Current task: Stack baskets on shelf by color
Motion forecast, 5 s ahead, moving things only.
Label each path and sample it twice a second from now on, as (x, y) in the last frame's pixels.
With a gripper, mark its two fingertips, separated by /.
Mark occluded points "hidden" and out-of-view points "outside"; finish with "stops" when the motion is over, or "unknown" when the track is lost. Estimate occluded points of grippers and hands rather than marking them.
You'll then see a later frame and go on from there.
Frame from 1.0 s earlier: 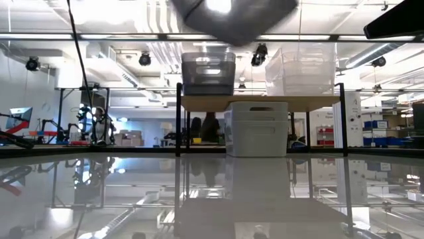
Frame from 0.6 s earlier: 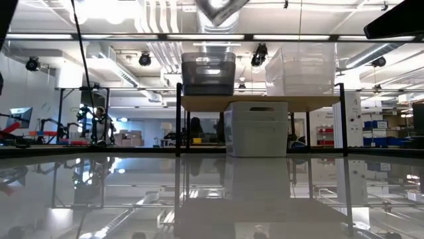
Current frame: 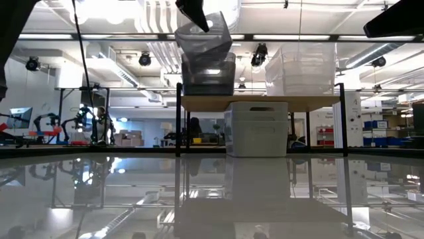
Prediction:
translucent gray basket: (204, 42) (204, 45) (209, 53) (209, 64) stops
robot's left gripper: (202, 29)/(202, 29) (201, 36)/(201, 36) (200, 36)/(199, 35) (196, 23)/(196, 22) (174, 6)/(173, 3) (149, 21)/(148, 19) (119, 31)/(119, 30) (104, 52)/(103, 51) (100, 60)/(99, 59) (103, 68)/(102, 67) (103, 73)/(103, 73)
robot's right gripper: (369, 28)/(369, 28) (372, 46)/(372, 46) (372, 45)/(372, 45) (374, 44)/(374, 44) (385, 154)/(385, 154) (296, 81)/(296, 81) (333, 33)/(333, 33) (342, 33)/(342, 33) (346, 59)/(346, 59) (345, 64)/(345, 64) (345, 65)/(345, 65)

